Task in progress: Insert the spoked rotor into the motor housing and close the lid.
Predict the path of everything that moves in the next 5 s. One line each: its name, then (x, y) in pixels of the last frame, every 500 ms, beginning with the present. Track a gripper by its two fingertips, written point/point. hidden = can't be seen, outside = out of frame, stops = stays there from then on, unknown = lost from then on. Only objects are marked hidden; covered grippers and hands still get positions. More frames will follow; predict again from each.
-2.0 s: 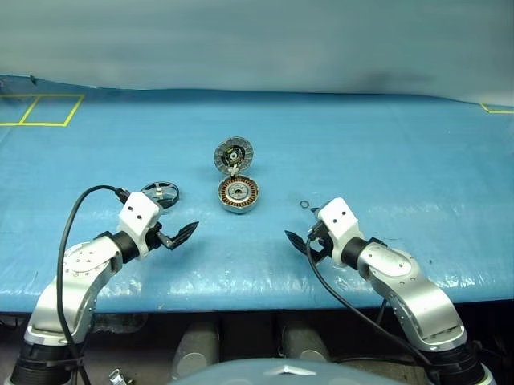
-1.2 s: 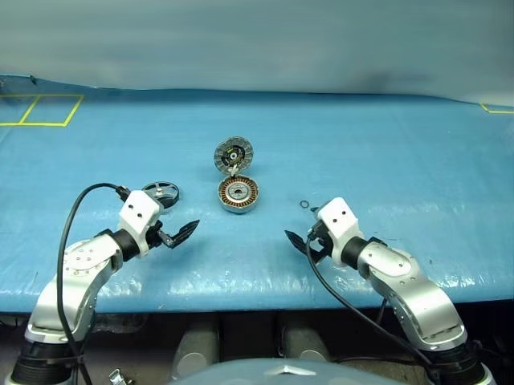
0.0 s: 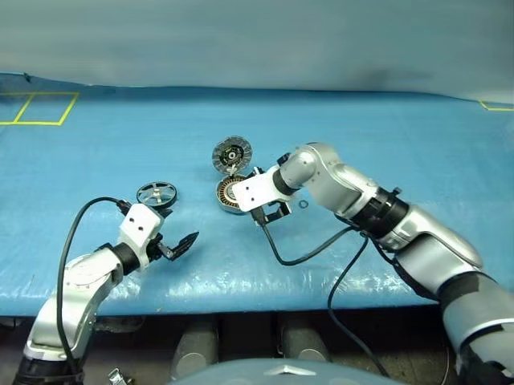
motor housing with copper coils: (236, 194) (235, 193) (234, 193) (234, 193) (237, 197) (237, 213) (242, 223) stops
round metal motor lid: (232, 155) (230, 154) (230, 154) (230, 154) (232, 158) (234, 173) (239, 181) (236, 182) (233, 182) stops
left gripper: (173, 210)/(199, 232) (171, 219)/(198, 239) (171, 217)/(199, 238) (170, 221)/(198, 241) (170, 219)/(199, 239) (177, 214)/(204, 234) (183, 213)/(209, 234) (186, 214)/(212, 234) (189, 213)/(214, 234) (191, 212)/(215, 235) (193, 212)/(217, 235)
right gripper: (259, 221)/(247, 184) (252, 217)/(239, 180) (247, 213)/(236, 178) (246, 217)/(236, 183) (243, 211)/(239, 195) (243, 225)/(239, 212) (248, 234)/(244, 222) (253, 243)/(243, 216) (265, 237)/(258, 210) (279, 225)/(282, 208) (293, 213)/(305, 206)

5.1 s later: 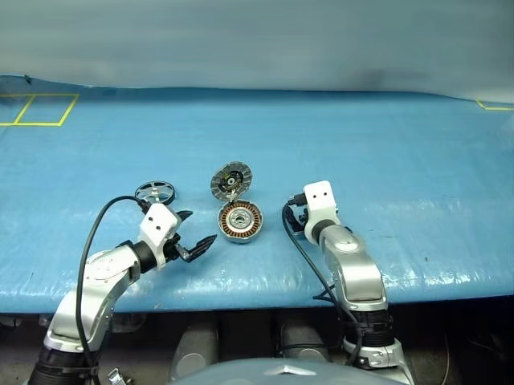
left gripper: (194, 212)/(217, 235) (203, 220)/(225, 247) (209, 228)/(231, 256) (207, 231)/(230, 259) (205, 232)/(228, 259) (204, 233)/(226, 259) (203, 234)/(226, 259) (203, 234)/(226, 260) (203, 234)/(226, 260) (195, 225)/(218, 251) (181, 211)/(204, 236)
right gripper: (296, 211)/(310, 205) (300, 208)/(307, 205) (293, 203)/(297, 201) (274, 201)/(277, 198) (258, 209)/(261, 206) (242, 217)/(246, 214) (239, 219)/(243, 216) (239, 219)/(243, 216) (239, 220)/(243, 217) (241, 217)/(245, 213) (245, 213)/(250, 207)

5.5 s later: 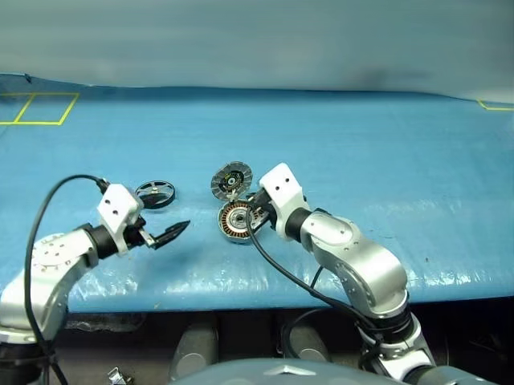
left gripper: (168, 196)/(191, 221) (150, 184)/(167, 202) (141, 184)/(150, 194) (146, 186)/(152, 192) (152, 187)/(156, 193) (151, 188)/(155, 194) (150, 189)/(153, 195) (148, 188)/(151, 194) (144, 189)/(146, 196) (149, 191)/(151, 197) (149, 191)/(148, 196)
right gripper: (250, 209)/(255, 201) (242, 213)/(247, 207) (236, 219)/(240, 214) (233, 219)/(236, 215) (232, 219)/(235, 215) (232, 218)/(235, 214) (232, 217)/(235, 214) (233, 217)/(236, 214) (236, 218)/(240, 215) stops

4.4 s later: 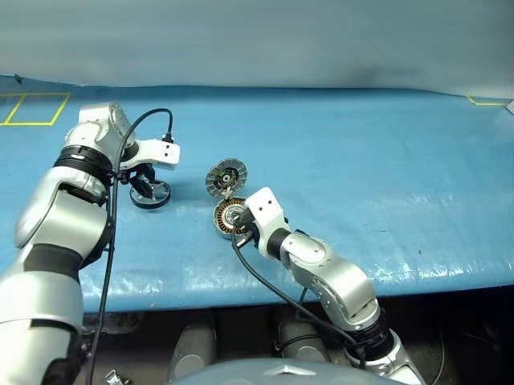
spoked rotor: (150, 194) (151, 194) (149, 193) (150, 194) (150, 195) (139, 195) (182, 221) (220, 228) (230, 205) (234, 209) (236, 210)
left gripper: (149, 192)/(151, 198) (149, 190)/(149, 195) (148, 192)/(147, 198) (149, 195)/(149, 201) (151, 196)/(150, 201) (140, 196)/(138, 201) (182, 222)/(179, 226) (219, 230)/(215, 234) (230, 211)/(227, 215) (234, 214)/(232, 217) (236, 215)/(234, 218)
right gripper: (238, 218)/(241, 215) (239, 218)/(242, 215) (242, 219)/(245, 216) (244, 220)/(247, 217) (246, 219)/(249, 216) (246, 218)/(249, 215) (264, 225)/(266, 222) (278, 233)/(281, 231) (281, 229)/(283, 227) (274, 224)/(275, 221) (272, 229)/(273, 226)

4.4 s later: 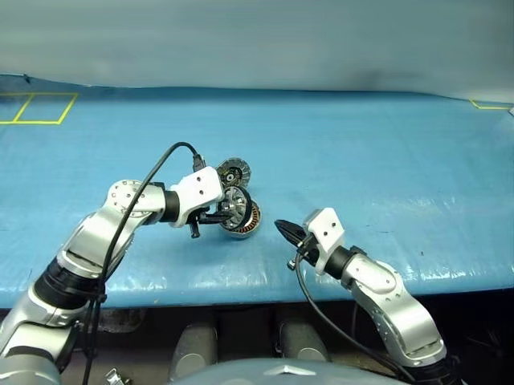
spoked rotor: (234, 209) (235, 209) (237, 210) (238, 211) (234, 212) (235, 211) (237, 211) (239, 215) stops
left gripper: (234, 214)/(231, 217) (236, 215)/(233, 218) (238, 215)/(235, 218) (239, 216)/(236, 219) (233, 216)/(230, 219) (234, 215)/(232, 218) (236, 212)/(233, 221) (239, 202)/(239, 227) (226, 218)/(230, 239) (223, 235)/(224, 237) (225, 237)/(226, 239)
right gripper: (274, 223)/(275, 221) (272, 228)/(273, 226) (270, 233)/(271, 231) (268, 237)/(270, 235) (265, 240)/(267, 237) (265, 240)/(267, 238) (266, 241)/(267, 239) (266, 241)/(267, 239) (274, 241)/(275, 239) (273, 205)/(275, 202) (237, 213)/(239, 210)

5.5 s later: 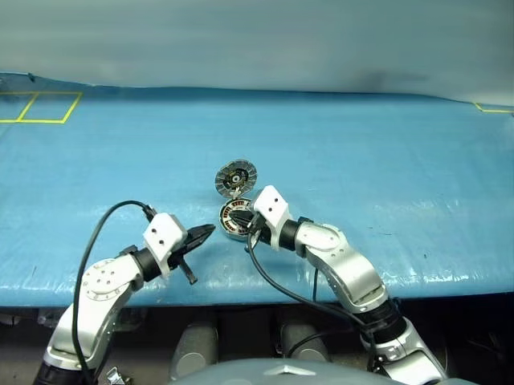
round metal motor lid: (236, 178) (238, 178) (237, 178) (237, 178) (240, 185) (242, 205) (242, 216) stops
left gripper: (214, 225)/(216, 227) (182, 167)/(184, 169) (206, 164)/(207, 167) (230, 161)/(230, 165) (243, 172)/(242, 175) (249, 192)/(247, 195) (250, 206)/(247, 209) (247, 200)/(245, 203) (243, 170)/(243, 172) (228, 200)/(228, 202) (220, 221)/(221, 224)
right gripper: (228, 214)/(230, 212) (243, 237)/(244, 235) (261, 245)/(263, 243) (280, 253)/(282, 251) (286, 253)/(288, 252) (288, 251)/(291, 250) (289, 248)/(291, 247) (291, 241)/(293, 239) (294, 228)/(296, 226) (280, 211)/(283, 209) (251, 213)/(262, 202)

